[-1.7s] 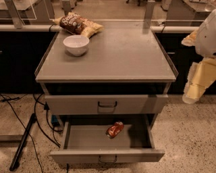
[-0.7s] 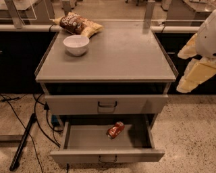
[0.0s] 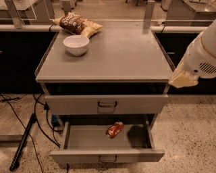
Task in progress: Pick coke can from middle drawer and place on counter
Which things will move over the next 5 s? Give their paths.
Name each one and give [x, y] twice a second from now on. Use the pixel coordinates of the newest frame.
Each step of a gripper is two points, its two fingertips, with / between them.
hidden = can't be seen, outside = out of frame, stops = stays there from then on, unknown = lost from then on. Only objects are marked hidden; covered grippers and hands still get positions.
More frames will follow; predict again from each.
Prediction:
robot gripper with yellow fingers: [170, 83]/[172, 75] [158, 100]/[160, 94] [150, 109]/[152, 103] [146, 112]/[149, 106] [145, 113]/[148, 107] [142, 119]/[145, 114] [137, 124]/[140, 119] [133, 127]/[136, 123] [131, 129]/[133, 126] [134, 129]/[137, 126] [131, 129]/[133, 126]

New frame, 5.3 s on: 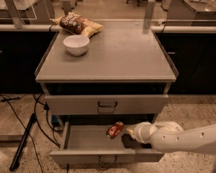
robot gripper with yellow fingers: [127, 130]/[130, 127] [119, 134]/[122, 131] [116, 134]/[118, 132] [115, 134]/[117, 131] [115, 133]/[118, 131] [115, 133]/[118, 130] [115, 132]/[118, 129] [108, 139]/[128, 124] [106, 141]/[131, 121] [106, 141]/[130, 120] [105, 141]/[128, 120]

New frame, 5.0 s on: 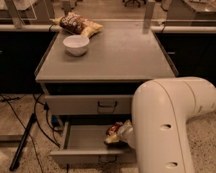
red coke can: [115, 130] [115, 130] [115, 130] [115, 130] [115, 130] [113, 129] [113, 129] [114, 129] [117, 131] [121, 131] [129, 131]
robot gripper with yellow fingers: [105, 141]/[128, 120] [104, 141]/[127, 121] [104, 140]/[126, 121] [104, 140]/[126, 121] [104, 140]/[125, 122] [105, 138]/[120, 123] [106, 137]/[119, 124] [107, 137]/[121, 124] [109, 139]/[125, 125] [113, 140]/[131, 125] [119, 140]/[139, 125]

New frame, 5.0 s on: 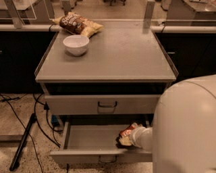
red coke can: [129, 131] [132, 128] [132, 126] [133, 130] [130, 137] [129, 137] [123, 137] [116, 138] [112, 140] [110, 142] [111, 143]
robot gripper with yellow fingers: [119, 140]/[139, 125] [121, 138]/[143, 123] [122, 135]/[144, 120] [124, 142]/[145, 122] [123, 151]/[141, 127] [121, 151]/[139, 126] [117, 151]/[132, 125] [112, 153]/[124, 125] [108, 154]/[118, 127] [107, 157]/[117, 128] [108, 158]/[117, 129]

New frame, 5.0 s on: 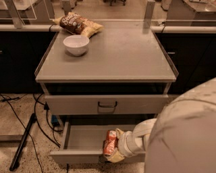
red coke can: [111, 143] [118, 134] [123, 125] [128, 116] [129, 113] [129, 108] [131, 99] [130, 90] [129, 82] [127, 73] [123, 64]
robot gripper with yellow fingers: [108, 158]/[117, 129] [114, 149]/[125, 122] [119, 139]/[131, 113] [122, 129]/[136, 105] [124, 126]/[138, 102] [124, 121]/[137, 96] [127, 113]/[140, 86] [125, 105]/[139, 77] [124, 97]/[138, 68] [122, 88]/[136, 60] [118, 79]/[132, 52]

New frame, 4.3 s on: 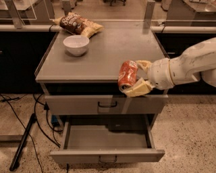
red coke can: [128, 76] [124, 67] [121, 58] [118, 53] [117, 55] [117, 57] [117, 55] [117, 54] [112, 52] [105, 51] [105, 51]
robot gripper with yellow fingers: [123, 92]/[137, 62] [120, 82]/[134, 54] [116, 72]/[130, 46] [113, 66]/[128, 42] [112, 68]/[126, 46] [111, 68]/[126, 49] [112, 66]/[126, 48] [112, 65]/[126, 48] [107, 63]/[120, 46] [101, 63]/[113, 44] [101, 63]/[113, 44]

